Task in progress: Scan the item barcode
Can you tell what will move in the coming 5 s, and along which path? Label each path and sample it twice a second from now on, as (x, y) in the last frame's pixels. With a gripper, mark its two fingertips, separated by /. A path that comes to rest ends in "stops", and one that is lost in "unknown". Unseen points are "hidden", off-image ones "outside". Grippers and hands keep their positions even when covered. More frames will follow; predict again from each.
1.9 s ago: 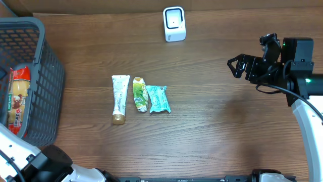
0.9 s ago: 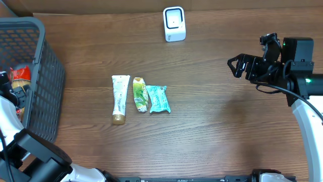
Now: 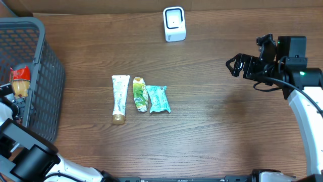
orange spaghetti packet: (18, 101) (18, 101) (18, 101) (18, 100) (16, 95) (45, 93) (83, 91) (120, 89) (133, 88) (141, 85) (135, 76)
teal packet: (158, 99) (158, 99) (158, 99) (158, 99) (158, 99) (158, 99) (158, 99) (158, 99) (163, 101) (167, 102) (167, 103)
green and yellow pouch: (140, 95) (140, 95) (140, 95) (140, 95) (140, 95) (140, 95) (140, 95) (140, 95) (146, 97) (149, 98) (144, 94)
left gripper: (11, 103)/(28, 104) (10, 104)/(28, 104) (11, 105)/(27, 105) (12, 105)/(25, 104) (11, 100)/(23, 100) (39, 94)/(50, 98) (76, 88)/(85, 96) (112, 82)/(120, 94) (127, 81)/(134, 94) (138, 81)/(143, 95) (140, 76)/(145, 93)

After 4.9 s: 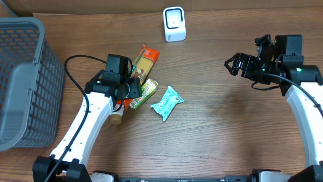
teal packet: (167, 103) (167, 103) (167, 103) (167, 103) (171, 99) (175, 95) (180, 90) (183, 90) (184, 89) (185, 89) (187, 89)
left gripper: (137, 79)/(141, 95) (153, 67)/(157, 83) (145, 44)/(149, 64) (130, 40)/(133, 62) (124, 39)/(128, 62) (120, 38)/(125, 62) (117, 37)/(123, 62) stops
right gripper: (225, 63)/(232, 75) (220, 65)/(229, 76) (179, 82)/(186, 90) (168, 97)/(178, 103) (170, 96)/(179, 102) (174, 90)/(180, 97) (177, 85)/(181, 93) (178, 82)/(183, 90) (178, 79)/(185, 86) (180, 80)/(190, 87) (180, 83)/(196, 91)

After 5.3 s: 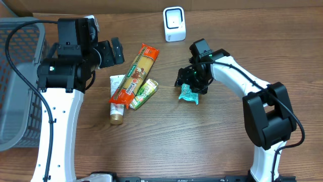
teal packet: (189, 89) (191, 89) (191, 89) (191, 89) (191, 89) (195, 93) (178, 93) (181, 94) (193, 91) (197, 90) (197, 89)
right gripper: (176, 85)/(199, 93) (179, 83)/(202, 83) (175, 92)/(196, 87) (178, 89)/(196, 86) (180, 93)/(193, 91) (183, 96)/(194, 94) (171, 88)/(176, 89) (178, 86)/(181, 88) (192, 85)/(195, 87) (198, 79)/(213, 83) (198, 79)/(217, 84)

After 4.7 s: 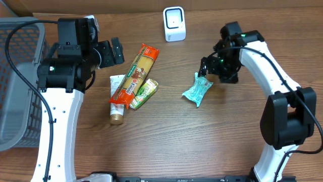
teal packet: (198, 89) (196, 89) (195, 89) (203, 89) (217, 81) (224, 84) (217, 93) (205, 98) (203, 96) (208, 90) (213, 88)
right gripper: (199, 76)/(222, 81) (198, 81)/(213, 86) (196, 87)/(204, 92) (205, 86)/(209, 91) (215, 79)/(218, 85) (218, 83)/(221, 90) (211, 92)/(213, 100) (201, 96)/(202, 105) (199, 92)/(203, 101) (203, 83)/(211, 92) (205, 78)/(214, 88)

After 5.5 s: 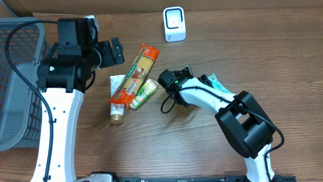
teal packet: (219, 88) (219, 90) (220, 94) (176, 88) (186, 91) (196, 93) (208, 91) (214, 90) (215, 92) (217, 94) (218, 95)
right gripper: (204, 76)/(212, 87) (211, 85)/(212, 96) (212, 87)/(213, 97) (169, 82)/(172, 85) (180, 84)/(184, 87) (192, 87)/(196, 89) (207, 82)/(216, 85) (213, 81)/(225, 83) (209, 83)/(222, 85) (207, 85)/(221, 87) (202, 95)/(217, 95)

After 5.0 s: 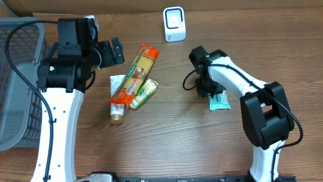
teal packet: (218, 95) (222, 94) (207, 97) (201, 98) (203, 98) (206, 96) (210, 93) (206, 95) (198, 98) (186, 102) (196, 100)
right gripper: (202, 95)/(217, 95) (206, 97)/(218, 96) (192, 91)/(200, 93) (186, 96)/(195, 96) (188, 106)/(199, 102) (193, 101)/(203, 98) (198, 97)/(207, 93) (196, 95)/(207, 94) (190, 94)/(199, 95) (183, 93)/(187, 96) (190, 90)/(198, 93)

